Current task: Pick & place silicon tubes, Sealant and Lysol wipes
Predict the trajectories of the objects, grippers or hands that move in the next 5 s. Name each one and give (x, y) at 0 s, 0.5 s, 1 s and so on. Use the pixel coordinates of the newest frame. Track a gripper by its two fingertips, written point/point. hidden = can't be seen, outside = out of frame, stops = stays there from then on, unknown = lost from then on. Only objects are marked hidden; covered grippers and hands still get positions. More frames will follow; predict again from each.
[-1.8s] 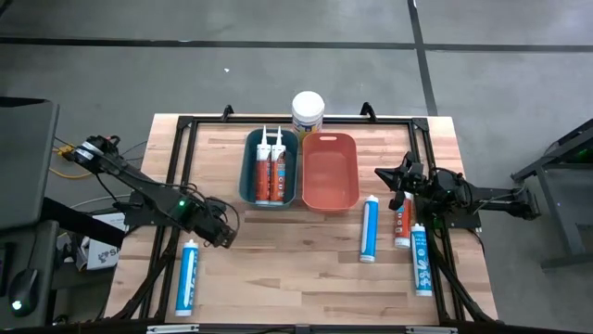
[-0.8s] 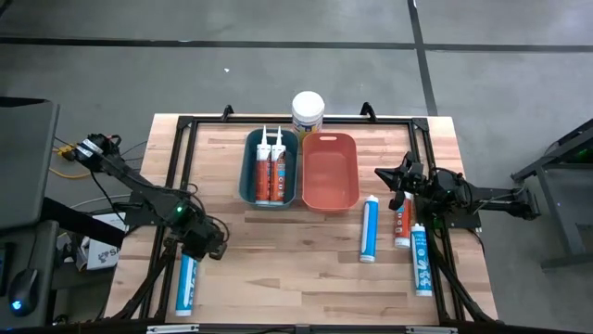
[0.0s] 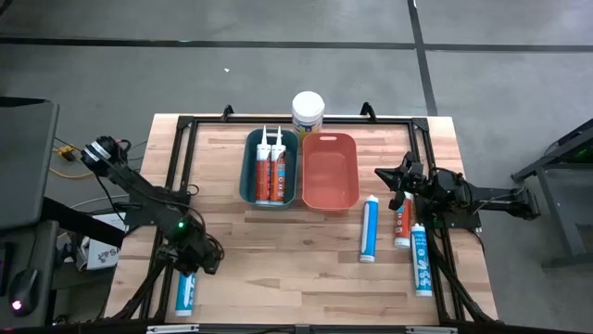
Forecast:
blue silicone tube with white lettering: (187, 278) (187, 278) (187, 278) (187, 278) (187, 278) (187, 278) (187, 278) (187, 278) (189, 278) (194, 277) (201, 276)
robot's left gripper: (188, 277)/(188, 277) (188, 289)/(188, 289) (204, 285)/(204, 285) (208, 283)/(208, 283) (212, 277)/(223, 279) (193, 275)/(210, 278) (181, 276)/(199, 278) (177, 279)/(194, 280) (183, 281)/(200, 283) (191, 280)/(206, 282) (198, 278)/(211, 280)

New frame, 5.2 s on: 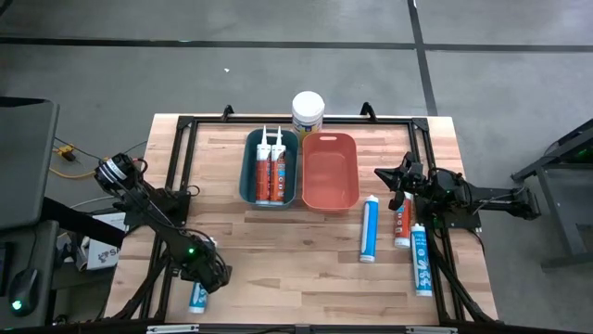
blue silicone tube with white lettering: (204, 276) (214, 274) (225, 267) (248, 252) (270, 237) (295, 209) (313, 162) (324, 152) (318, 151) (327, 156) (324, 160)
robot's left gripper: (200, 277)/(212, 279) (209, 277)/(220, 279) (223, 270)/(233, 274) (235, 268)/(245, 272) (264, 246)/(273, 252) (294, 210)/(302, 216) (314, 167)/(321, 171) (327, 158)/(332, 159) (318, 156)/(325, 156) (323, 158)/(333, 160) (315, 162)/(325, 163)

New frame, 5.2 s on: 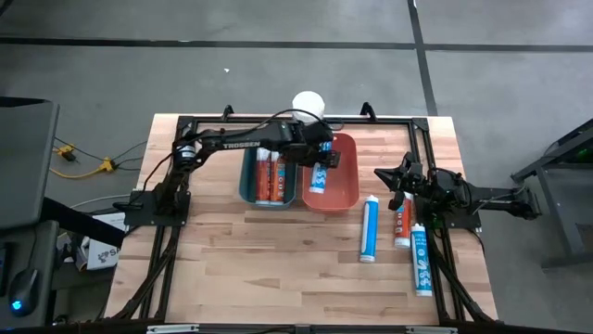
blue silicone tube with white lettering: (322, 161) (323, 165) (339, 174) (344, 178) stops
robot's left gripper: (317, 164)/(328, 165) (318, 167)/(331, 168) (321, 167)/(333, 169) (322, 179)/(322, 179) (319, 191)/(319, 191) (289, 193)/(289, 193) (260, 191)/(260, 191) (242, 189)/(242, 189) (243, 188)/(243, 188) (243, 182)/(243, 182) (243, 182)/(243, 182)

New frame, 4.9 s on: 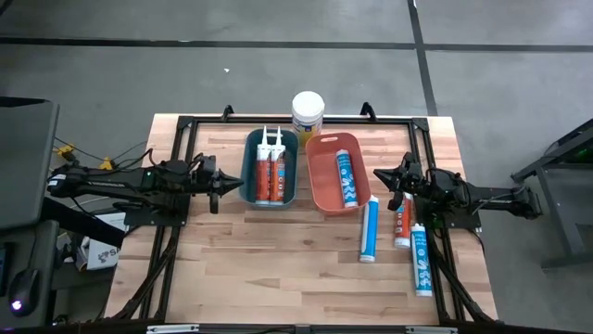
robot's right gripper: (374, 171)/(374, 171) (374, 171)/(374, 171) (374, 171)/(374, 171) (375, 170)/(375, 170) (380, 162)/(380, 162) (388, 173)/(388, 173) (386, 209)/(386, 209) (386, 250)/(386, 250) (382, 256)/(382, 256) (374, 249)/(374, 249) (382, 236)/(383, 236)

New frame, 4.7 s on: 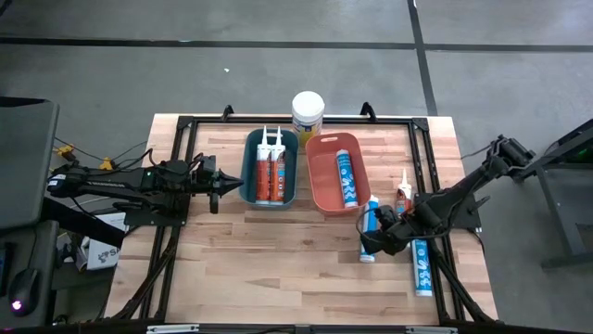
blue silicone tube: (370, 229) (370, 229) (370, 229) (370, 225) (372, 225) (370, 224) (369, 224) (368, 224) (368, 229) (370, 236) (366, 242)
robot's right gripper: (373, 244)/(373, 244) (378, 235)/(382, 234) (365, 236)/(378, 231) (362, 229)/(374, 225) (364, 234)/(377, 229) (362, 230)/(375, 226) (365, 234)/(377, 229) (365, 239)/(378, 234) (366, 251)/(379, 245) (372, 270)/(384, 265) (374, 287)/(385, 281)

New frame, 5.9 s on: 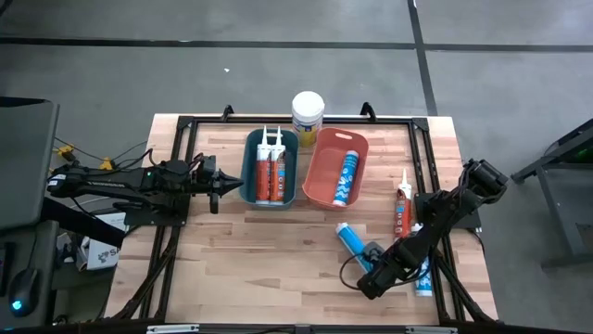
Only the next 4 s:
blue silicone tube: (359, 252) (357, 254) (355, 256) (353, 258) (350, 260) (335, 216) (329, 170) (331, 156) (335, 154)
robot's right gripper: (374, 284)/(383, 274) (363, 276)/(374, 262) (345, 262)/(356, 250) (349, 261)/(356, 253) (344, 266)/(352, 257) (327, 215)/(336, 206) (324, 168)/(335, 161) (322, 149)/(333, 148) (329, 152)/(340, 152)

